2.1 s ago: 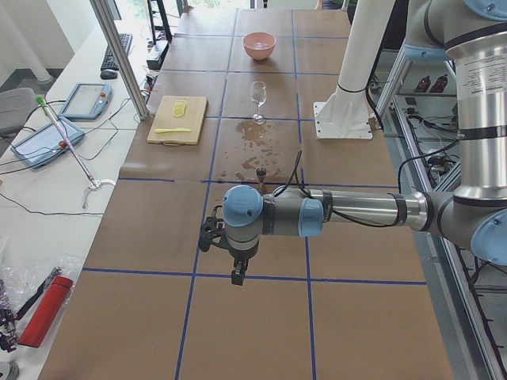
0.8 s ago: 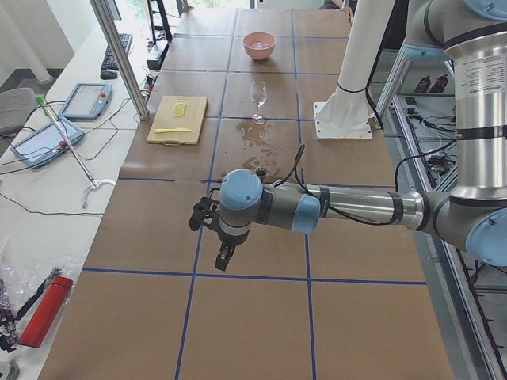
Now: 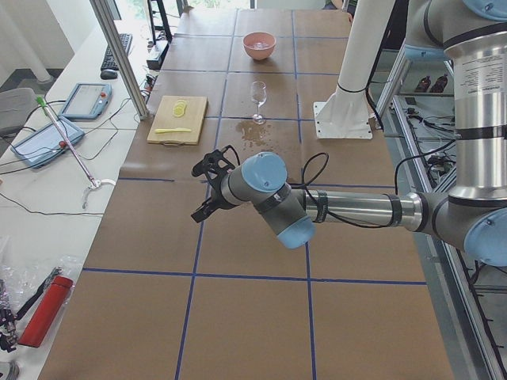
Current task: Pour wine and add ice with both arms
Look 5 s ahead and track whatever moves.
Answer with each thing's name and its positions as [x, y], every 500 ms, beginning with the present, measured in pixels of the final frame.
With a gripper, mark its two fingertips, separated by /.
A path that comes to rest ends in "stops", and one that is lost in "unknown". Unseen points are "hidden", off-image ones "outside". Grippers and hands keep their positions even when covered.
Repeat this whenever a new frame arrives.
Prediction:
robot's left gripper: [197, 213]/[219, 195] [204, 181]/[222, 163] [219, 169]/[232, 151] [237, 167]/[247, 151] [250, 175]/[258, 159] [256, 180]/[262, 164] [258, 184]/[263, 168] [257, 187]/[262, 172] [256, 186]/[259, 176] stops

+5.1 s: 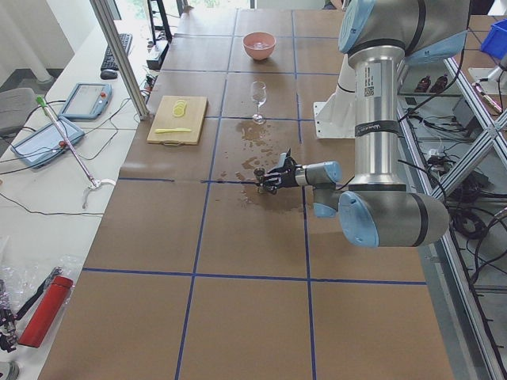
steel jigger: [260, 180] [260, 172] [261, 163] [259, 143] [257, 122] [255, 102] [254, 87] [258, 88] [260, 91] stops
robot's left gripper: [256, 184]/[258, 180] [256, 178]/[257, 174] [257, 166]/[259, 163] [262, 143]/[266, 141] [257, 122]/[262, 122] [252, 105]/[257, 104] [251, 90]/[255, 89] [256, 93]/[261, 92] [261, 96]/[265, 95] stops

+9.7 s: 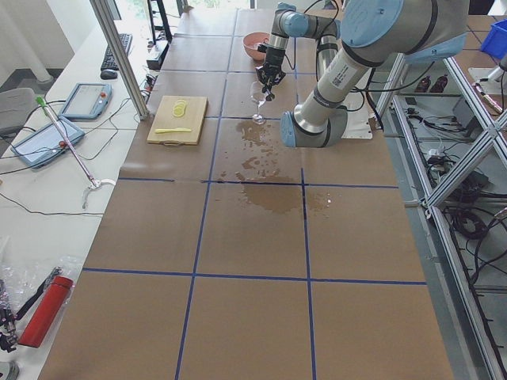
steel jigger: [267, 90] [265, 88] [262, 86] [260, 83] [244, 86] [241, 102] [239, 120] [238, 139] [243, 151] [249, 162] [255, 173]
robot's left gripper: [264, 94]/[268, 95] [266, 93]/[270, 93] [265, 89]/[269, 90] [257, 84]/[261, 85] [240, 89]/[244, 90] [238, 98]/[242, 98] [239, 115]/[243, 115] [233, 143]/[237, 141] [239, 161]/[242, 158] [249, 173]/[251, 169] [253, 179]/[254, 175]

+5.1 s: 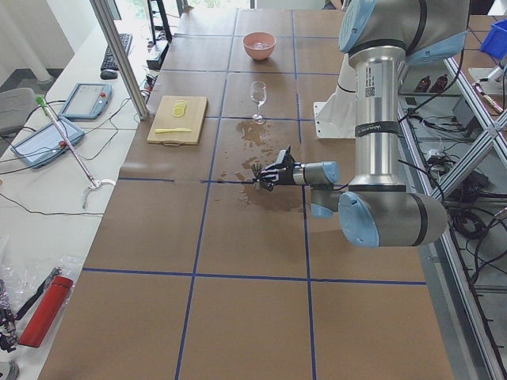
robot's left gripper: [253, 180]/[255, 176] [254, 182]/[256, 178] [255, 183]/[257, 179] [255, 183]/[257, 179] [254, 185]/[259, 174] [252, 183]/[257, 166] [251, 171]/[257, 154] [248, 155]/[257, 140] [227, 151]/[241, 142] [201, 170]/[218, 166] [181, 198]/[203, 191]

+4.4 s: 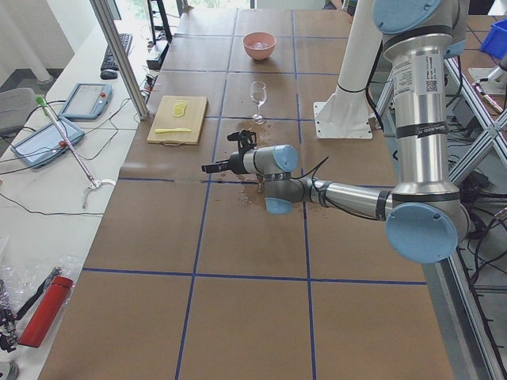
robot's left gripper: [204, 167]/[222, 162] [182, 194]/[204, 188] [187, 233]/[207, 216] [207, 269]/[220, 244] [228, 277]/[241, 251] [223, 272]/[238, 247] stops
robot's right gripper: [258, 1]/outside [258, 1]/outside [259, 1]/outside [259, 1]/outside [258, 0]/outside [256, 12]/[256, 6] [257, 35]/[257, 28] [262, 43]/[260, 36] [263, 46]/[262, 41] stops

